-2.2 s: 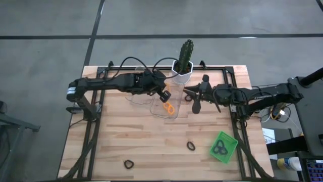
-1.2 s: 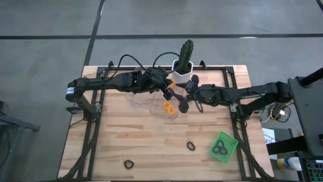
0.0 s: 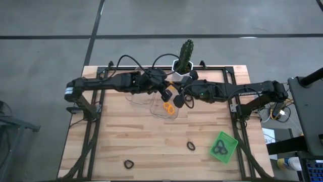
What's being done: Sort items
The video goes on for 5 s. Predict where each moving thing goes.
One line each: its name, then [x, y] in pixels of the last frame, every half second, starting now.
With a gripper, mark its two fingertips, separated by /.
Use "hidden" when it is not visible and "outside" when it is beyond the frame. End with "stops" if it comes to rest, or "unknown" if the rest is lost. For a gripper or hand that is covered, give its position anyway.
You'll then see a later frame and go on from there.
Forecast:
orange hair tie: [171, 85] [171, 85] [170, 87] [173, 99] [167, 107] hidden [168, 114] stops
robot's left gripper: [169, 83]/[169, 83] [169, 82]/[169, 84] [166, 82]/[169, 87] [140, 79]/[144, 83] [129, 93]/[134, 96] [126, 95]/[130, 98] stops
robot's right gripper: [172, 84]/[172, 83] [171, 84]/[172, 84] [173, 87]/[173, 87] [171, 99]/[171, 98] [166, 104]/[166, 104] [165, 106]/[165, 106] [167, 106]/[167, 101] [187, 98]/[190, 94] [190, 97]/[193, 95] stops

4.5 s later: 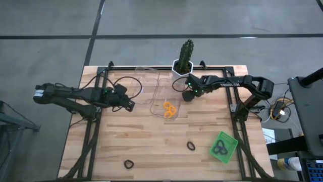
black hair tie: hidden hidden hidden hidden hidden hidden [172, 87] [155, 89] [150, 92] [148, 94] [148, 94]
robot's left gripper: [126, 96]/[130, 98] [126, 96]/[130, 98] [126, 96]/[130, 98] [127, 97]/[131, 99] [127, 97]/[131, 100] [128, 97]/[132, 100] [140, 94]/[144, 96] [147, 94]/[149, 98] [145, 91]/[147, 95] stops
robot's right gripper: [189, 96]/[193, 95] [190, 97]/[194, 96] [190, 97]/[193, 97] [195, 98]/[198, 97] [198, 99]/[198, 99] [193, 93]/[193, 93] [176, 84]/[176, 84] [156, 85]/[156, 85] [151, 88]/[151, 88] [149, 91]/[149, 91] [148, 92]/[148, 92]

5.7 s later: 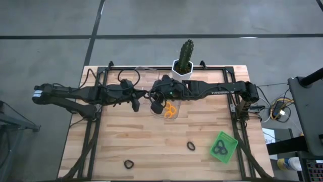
black hair tie: [147, 94] [145, 88] [142, 84] hidden hidden hidden hidden [143, 92] stops
robot's left gripper: [145, 92]/[145, 92] [139, 86]/[139, 86] [141, 83]/[141, 83] [142, 88]/[142, 88] [142, 90]/[143, 91] [142, 90]/[143, 91] [141, 89]/[144, 91] [133, 86]/[137, 89] [125, 113]/[128, 115] [123, 143]/[126, 146] [122, 151]/[125, 155]
robot's right gripper: [148, 94]/[149, 92] [167, 102]/[169, 97] [175, 108]/[176, 104] [178, 100]/[179, 97] stops

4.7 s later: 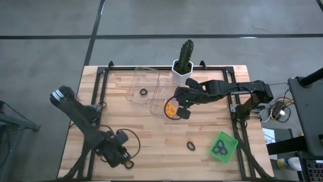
black hair tie: [129, 164] [129, 164] [129, 164] [129, 164] [129, 164] [130, 163] [130, 148] [133, 127] [144, 93] hidden hidden
robot's left gripper: [122, 147]/[125, 151] [121, 154]/[124, 158] [122, 158]/[125, 162] [122, 160]/[126, 163] [123, 160]/[127, 163] [121, 157]/[123, 158] [127, 148]/[128, 148] [128, 116]/[128, 117] [140, 85]/[140, 85] [143, 83]/[144, 83] [144, 81]/[144, 81]
robot's right gripper: [177, 100]/[178, 98] [186, 99]/[186, 97] [196, 114]/[196, 112] [196, 118]/[195, 116] [195, 118]/[195, 116] [195, 118]/[195, 116] [195, 118]/[195, 116] [195, 118]/[195, 116] [196, 117]/[196, 115] [207, 113]/[206, 111] [204, 118]/[203, 116]

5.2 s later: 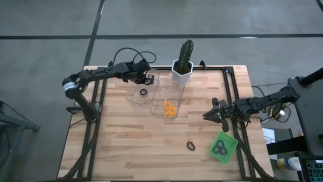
robot's left gripper: [144, 80]/[144, 80] [142, 82]/[144, 82] [142, 82]/[143, 83] [145, 82]/[147, 83] [146, 97]/[148, 98] [138, 108]/[139, 109] [131, 116]/[132, 118] [127, 118]/[128, 119] stops
robot's right gripper: [203, 118]/[203, 117] [203, 118]/[203, 117] [203, 118]/[203, 116] [203, 118]/[202, 117] [200, 127]/[200, 125] [198, 138]/[198, 136] [193, 141]/[195, 139] [192, 145]/[194, 142] [191, 145]/[193, 142] [193, 143]/[194, 142] [187, 141]/[188, 140]

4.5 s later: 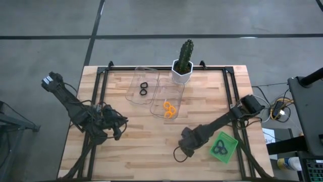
black hair tie: hidden hidden [174, 121] [166, 108] [161, 106] [159, 103] stops
robot's left gripper: [127, 119]/[128, 120] [128, 117]/[129, 119] [130, 109]/[131, 111] [137, 111]/[138, 113] [149, 109]/[149, 111] [154, 108]/[155, 110] [156, 104]/[157, 105] [158, 105]/[159, 106] [159, 102]/[160, 103] stops
robot's right gripper: [193, 143]/[194, 142] [187, 141]/[188, 140] [172, 119]/[173, 118] [164, 105]/[164, 105] [158, 104]/[158, 103] [158, 99]/[158, 99] stops

